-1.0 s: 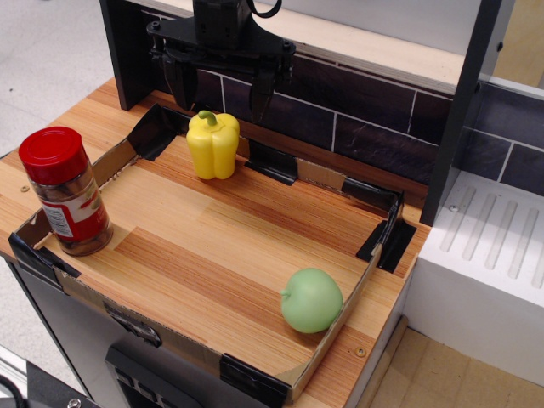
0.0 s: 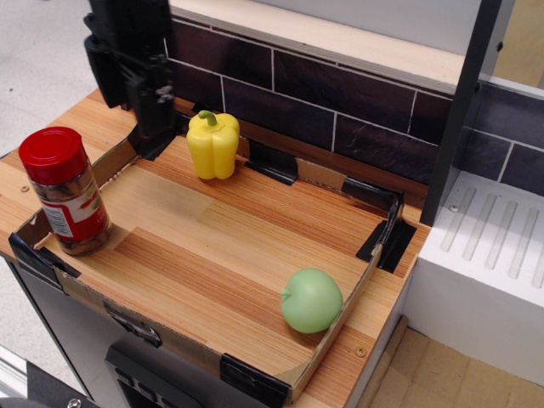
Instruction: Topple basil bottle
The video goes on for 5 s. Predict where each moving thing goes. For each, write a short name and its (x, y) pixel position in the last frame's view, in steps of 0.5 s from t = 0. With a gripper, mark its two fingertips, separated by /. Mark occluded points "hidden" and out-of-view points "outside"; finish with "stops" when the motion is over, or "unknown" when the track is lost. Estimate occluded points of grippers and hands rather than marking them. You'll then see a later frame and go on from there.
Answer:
basil bottle with red cap: (68, 192) (68, 192) (68, 192) (68, 192) (68, 192) (68, 191) (78, 188) (98, 207) (117, 227) (143, 238) (168, 248)
black robot gripper: (113, 105)/(155, 136) (105, 110)/(131, 141) (83, 118)/(105, 152) (66, 131)/(88, 165) (49, 143)/(68, 176) (50, 144)/(66, 177) (65, 143)/(85, 178) (116, 166)/(135, 203) (167, 189)/(184, 229) (190, 199)/(213, 240) (209, 201)/(241, 239)

